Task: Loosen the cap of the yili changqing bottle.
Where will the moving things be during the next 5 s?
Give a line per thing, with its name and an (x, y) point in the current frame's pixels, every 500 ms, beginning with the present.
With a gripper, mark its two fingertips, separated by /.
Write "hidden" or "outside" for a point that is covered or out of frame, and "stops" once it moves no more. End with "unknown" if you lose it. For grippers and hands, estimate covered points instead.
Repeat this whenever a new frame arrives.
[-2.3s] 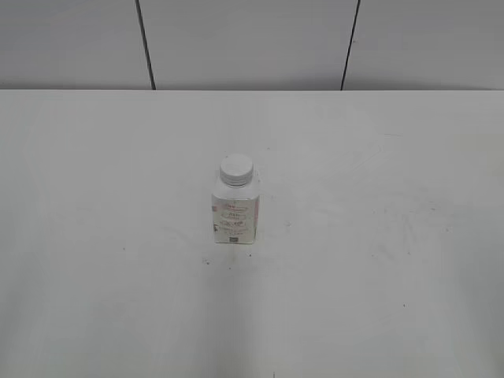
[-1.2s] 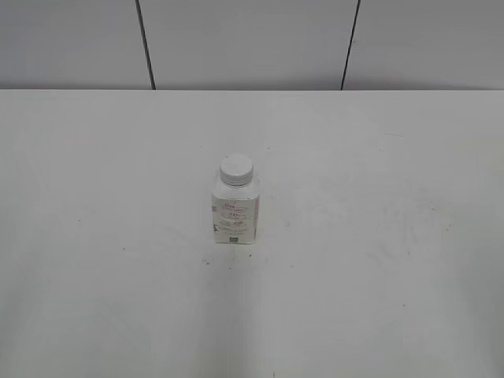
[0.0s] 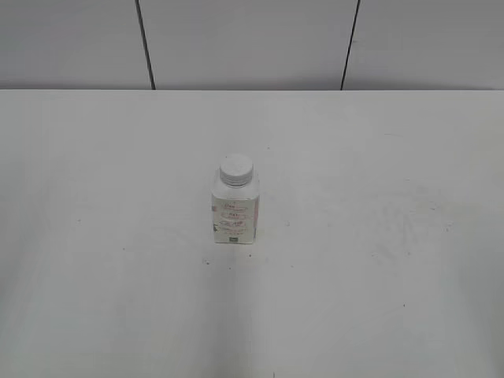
robot's left gripper: outside outside outside outside outside outside outside/(2, 109) (65, 125)/(87, 136) (137, 155)/(148, 169) (160, 177)/(171, 203) (190, 178)/(194, 208)

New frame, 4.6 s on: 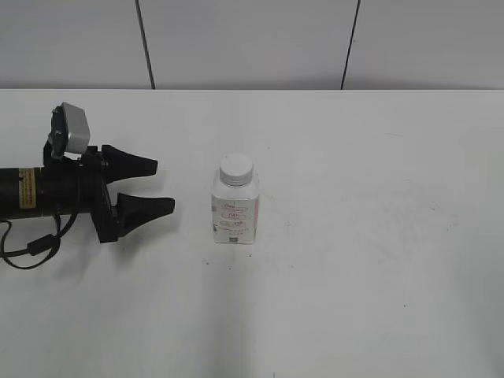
white Yili Changqing bottle: (235, 206) (235, 206) (235, 206) (235, 206) (236, 206) (241, 209) (258, 215) (265, 218) stops
white bottle cap: (236, 169) (236, 169) (236, 169) (236, 169) (236, 170) (241, 172) (258, 177) (266, 180) stops
robot's left gripper: (163, 176)/(173, 203) (198, 180)/(202, 209) (216, 194)/(220, 223) (232, 192)/(234, 221) (233, 197)/(235, 217) (234, 200)/(235, 218) (258, 206)/(260, 224) (259, 209)/(261, 227) stops
robot's right gripper: outside outside outside outside outside outside outside outside (491, 169)/outside (341, 155)/(382, 139) (259, 144)/(303, 141)

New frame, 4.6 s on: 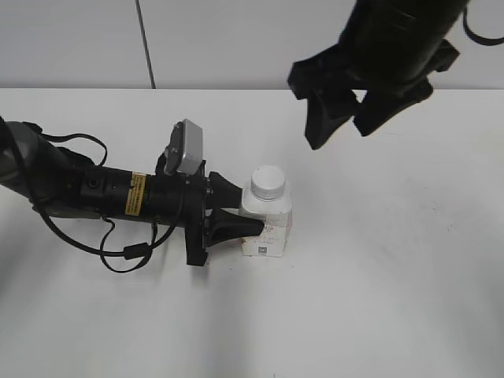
white bottle cap: (268, 182) (268, 182) (268, 182) (268, 182) (268, 182) (268, 182) (268, 182) (268, 182) (268, 181) (268, 171) (272, 151)
robot's right gripper: (310, 143)/(353, 132) (250, 157)/(293, 155) (240, 184)/(282, 176) (244, 180)/(290, 170) (241, 182)/(285, 171) (243, 184)/(284, 174) (249, 188)/(279, 180) (259, 195)/(270, 173) (266, 192)/(261, 168) (267, 179)/(261, 154) (263, 165)/(269, 141)

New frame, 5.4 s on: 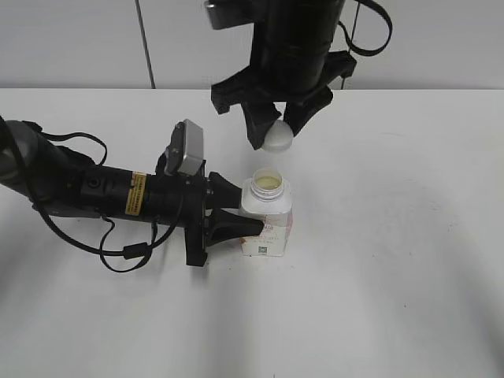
white Yili Changqing bottle: (266, 217) (266, 217) (265, 199) (263, 195) (261, 190) (261, 188) (257, 187) stops
white bottle cap: (276, 136) (309, 122) (402, 109) (391, 147) (380, 184) (376, 199) stops
robot's left gripper: (261, 211)/(263, 229) (260, 211)/(263, 229) (259, 196)/(263, 213) (255, 184)/(261, 200) (255, 184)/(261, 200) (255, 185)/(261, 202) (246, 180)/(256, 205) (208, 172)/(215, 195) (150, 119)/(166, 137) (28, 112)/(60, 121) outside/(25, 142)
robot's right gripper: (256, 145)/(285, 135) (287, 130)/(317, 124) (378, 114)/(407, 111) (392, 174)/(419, 170) (372, 200)/(395, 196) (353, 196)/(387, 192) (356, 177)/(391, 173) (358, 176)/(392, 171) (373, 162)/(407, 153) (370, 115)/(406, 105) (381, 84)/(419, 74)

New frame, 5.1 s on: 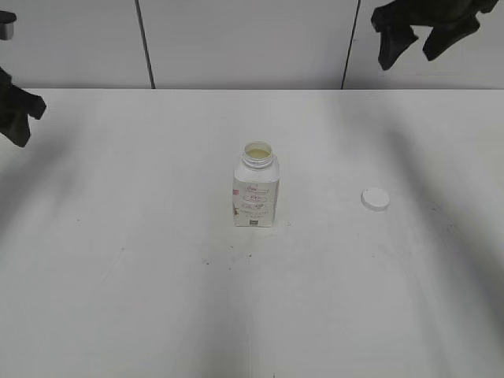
robot's left gripper: outside/(22, 136) outside outside outside outside outside outside stops
robot's right gripper: (386, 68)/(426, 58) outside outside outside outside outside outside outside stops

